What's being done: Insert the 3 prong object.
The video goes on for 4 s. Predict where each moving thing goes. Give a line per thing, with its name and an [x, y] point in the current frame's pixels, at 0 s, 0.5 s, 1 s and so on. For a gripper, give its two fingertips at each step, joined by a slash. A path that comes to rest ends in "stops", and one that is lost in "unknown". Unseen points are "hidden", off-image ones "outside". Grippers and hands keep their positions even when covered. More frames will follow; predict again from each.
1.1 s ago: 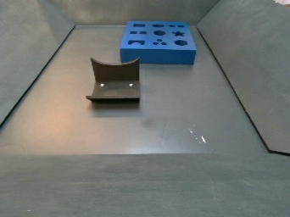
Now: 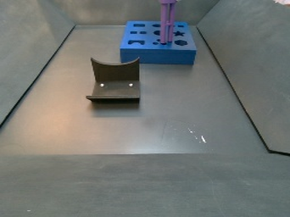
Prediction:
purple three-prong peg: [168, 16] [166, 16] [163, 16] [162, 17] [160, 18] [161, 18] [161, 21] [162, 24] [161, 31]
robot gripper: outside outside [171, 1]/[158, 0] [169, 2]/[157, 0] [167, 2]/[154, 0] [169, 3]/[155, 1] [170, 7]/[156, 4] [171, 11]/[157, 8] [171, 20]/[156, 16]

